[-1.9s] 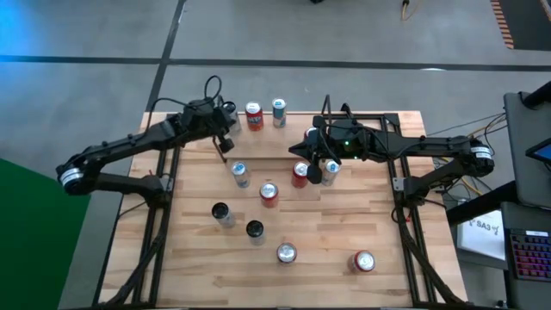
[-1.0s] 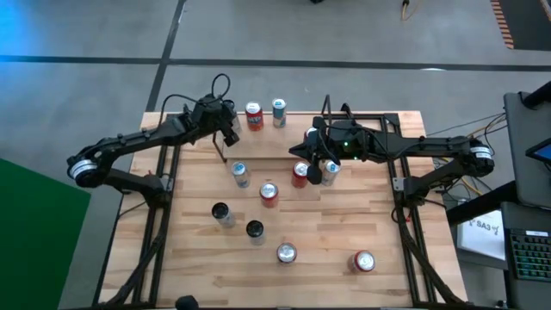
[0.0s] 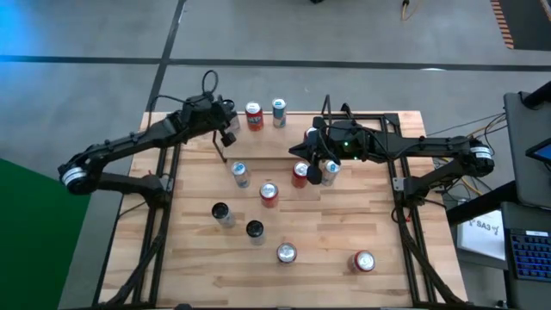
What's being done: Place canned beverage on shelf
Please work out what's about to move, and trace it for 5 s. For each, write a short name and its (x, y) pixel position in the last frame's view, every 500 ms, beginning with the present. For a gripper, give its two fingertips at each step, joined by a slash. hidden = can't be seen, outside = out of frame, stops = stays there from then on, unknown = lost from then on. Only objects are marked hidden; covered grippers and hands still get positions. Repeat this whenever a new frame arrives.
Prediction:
robot's left gripper: (236, 115)/(236, 115) (233, 123)/(233, 123) (232, 123)/(232, 123) (231, 121)/(231, 121) (228, 119)/(228, 119) (228, 116)/(228, 116) (231, 117)/(231, 117) (237, 129)/(237, 129) (238, 153)/(238, 153) (244, 159)/(244, 159) (245, 161)/(245, 161)
robot's right gripper: (289, 151)/(289, 151) (288, 151)/(288, 151) (287, 150)/(287, 150) (287, 150)/(287, 150) (287, 150)/(287, 150) (287, 151)/(287, 150) (287, 150)/(287, 150) (286, 154)/(286, 154) (292, 172)/(292, 172) (296, 199)/(296, 199) (316, 223)/(316, 223)

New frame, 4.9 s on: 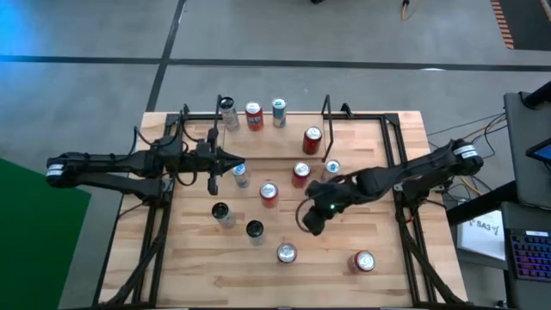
robot's right gripper: (306, 221)/(306, 221) (344, 218)/(344, 218) (370, 243)/(370, 243) (388, 264)/(389, 264) (379, 257)/(385, 255) (363, 268)/(383, 258) (359, 269)/(379, 258) (353, 267)/(373, 256) (352, 266)/(370, 254) (353, 264)/(368, 254) (356, 261)/(370, 252)

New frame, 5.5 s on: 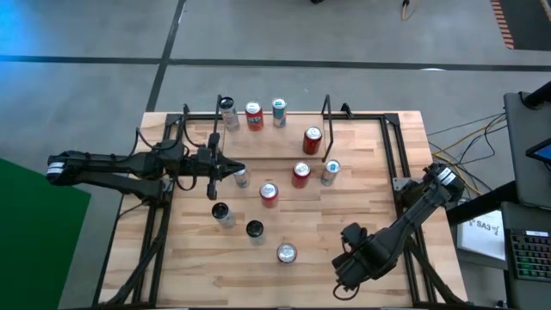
red soda can: hidden (328, 232) (305, 192) (292, 156) (278, 133) (270, 135) (269, 138) (273, 140) (274, 140) stops
robot's right gripper: (354, 259)/(369, 249) (327, 233)/(341, 221) (306, 194)/(317, 180) (295, 152)/(306, 138) (279, 136)/(288, 122) (269, 138)/(277, 124) (268, 141)/(274, 127) (271, 143)/(277, 129) (271, 144)/(277, 130) (273, 146)/(279, 132) (274, 148)/(279, 134)

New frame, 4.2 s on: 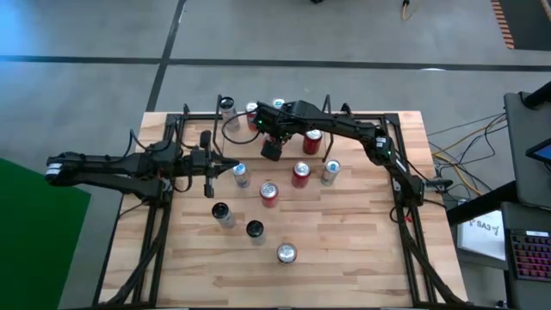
robot's right gripper: (271, 144)/(277, 130) (275, 148)/(280, 134) (273, 148)/(279, 134) (275, 149)/(279, 135) (275, 150)/(279, 135) (274, 150)/(279, 134) (271, 149)/(276, 132) (266, 145)/(273, 128) (261, 143)/(268, 126) (258, 157)/(261, 141) (263, 160)/(266, 144)

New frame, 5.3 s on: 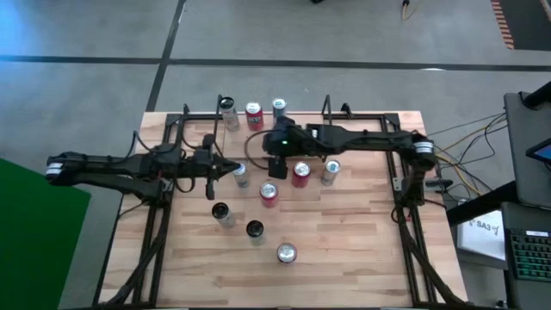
red soda can: hidden hidden hidden (278, 146) (277, 146) (276, 146) (275, 146) (270, 146) stops
robot's left gripper: (240, 166)/(240, 166) (242, 155)/(242, 155) (241, 148)/(241, 148) stops
robot's right gripper: (263, 156)/(266, 140) (283, 134)/(284, 132) (287, 140)/(287, 140) (289, 138)/(289, 138) (284, 138)/(284, 138) (282, 133)/(282, 133) (286, 136)/(286, 136) (277, 134)/(277, 134) (282, 136)/(282, 136) (280, 142)/(280, 142) (274, 140)/(274, 140)

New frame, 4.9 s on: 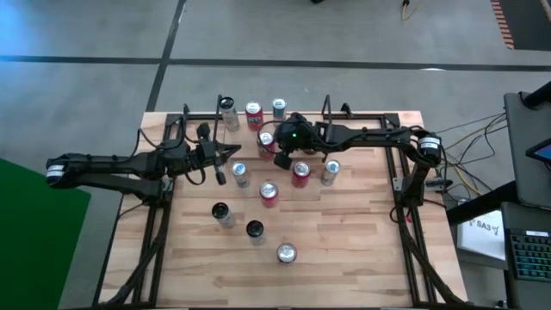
red soda can: (267, 146) (266, 146) (266, 146) (266, 146) (265, 145) (262, 144) (259, 143) (257, 141) stops
robot's left gripper: (241, 146)/(241, 146) (241, 146)/(241, 146) (241, 146)/(241, 146) (241, 146)/(241, 146) (241, 146)/(241, 146) (241, 146)/(241, 146) (241, 147)/(241, 147) (241, 147)/(241, 147) (241, 148)/(241, 148) (248, 155)/(248, 155) (252, 150)/(252, 150)
robot's right gripper: (274, 140)/(274, 140) (279, 144)/(279, 144) (272, 147)/(272, 147) (270, 144)/(270, 144) (276, 143)/(276, 143) (269, 143)/(269, 143) (269, 143)/(269, 143) (261, 140)/(261, 140) (264, 138)/(264, 138) (272, 141)/(272, 141) (281, 146)/(281, 146)

